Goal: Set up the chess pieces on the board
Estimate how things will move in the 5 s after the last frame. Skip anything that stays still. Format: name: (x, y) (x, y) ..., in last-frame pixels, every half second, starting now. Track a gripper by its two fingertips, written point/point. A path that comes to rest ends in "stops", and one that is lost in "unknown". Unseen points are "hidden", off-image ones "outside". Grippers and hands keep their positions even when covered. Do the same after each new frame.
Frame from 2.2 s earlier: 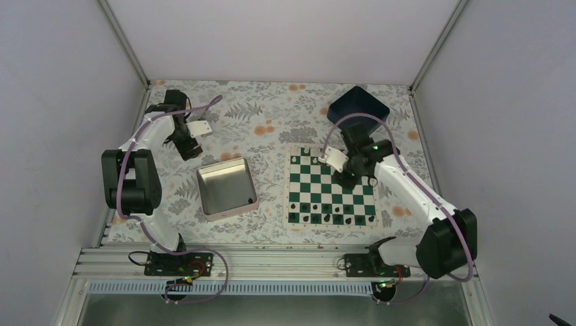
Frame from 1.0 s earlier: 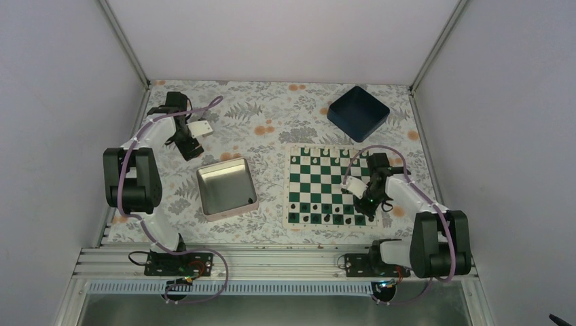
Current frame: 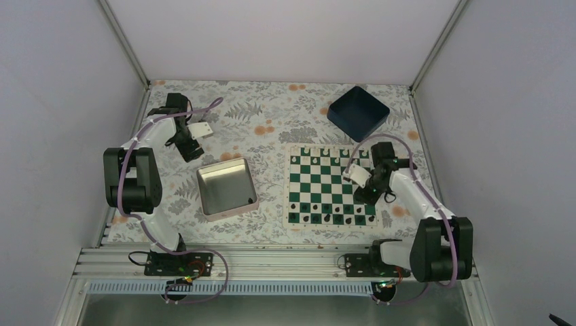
square metal tin: (227, 188) (227, 188) (227, 188) (226, 188) (222, 180) (221, 172) stops
robot's left gripper: (185, 136)/(197, 157) (183, 137)/(194, 156) (187, 160)/(187, 160) (192, 164)/(192, 164) (194, 170)/(194, 170) (192, 178)/(192, 178) (198, 187)/(198, 187) (178, 166)/(188, 185) (146, 148)/(165, 167) stops
robot's right gripper: (358, 199)/(363, 192) (312, 159)/(314, 153) (264, 206)/(264, 206) (256, 216)/(256, 215) (248, 197)/(248, 197) (253, 175)/(253, 175) (256, 165)/(256, 163) (243, 153)/(246, 141) (235, 159)/(238, 140) (235, 164)/(238, 145) (236, 164)/(238, 145)

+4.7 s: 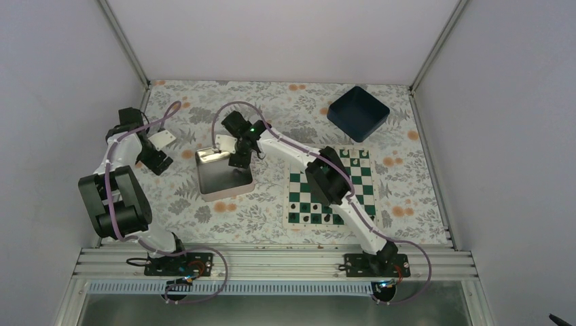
robot's left gripper: (147, 150)/(167, 167) (149, 151)/(168, 168) (150, 151)/(169, 169) (150, 153)/(169, 170) (149, 150)/(168, 168) (157, 137)/(177, 155) (177, 129)/(196, 147) (186, 126)/(205, 144) (187, 132)/(206, 149) stops
robot's right gripper: (235, 165)/(237, 146) (235, 159)/(237, 148) (238, 161)/(238, 156) (239, 161)/(240, 159) (243, 149)/(243, 148) (311, 155)/(312, 154) (361, 179)/(362, 178) (377, 195)/(378, 194) (372, 204)/(372, 203) (370, 206)/(371, 204) (368, 207)/(369, 206)

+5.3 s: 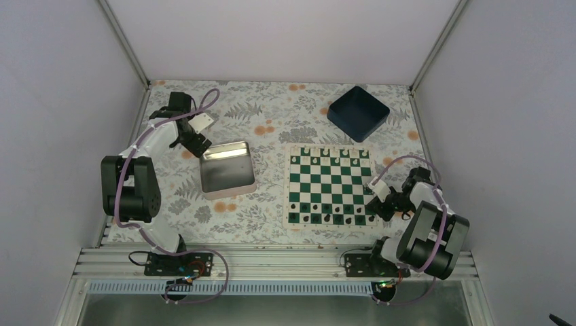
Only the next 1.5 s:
robot's right gripper: (368, 207)/(369, 205) (368, 206)/(373, 199) (381, 157)/(399, 137) (388, 125)/(414, 109)

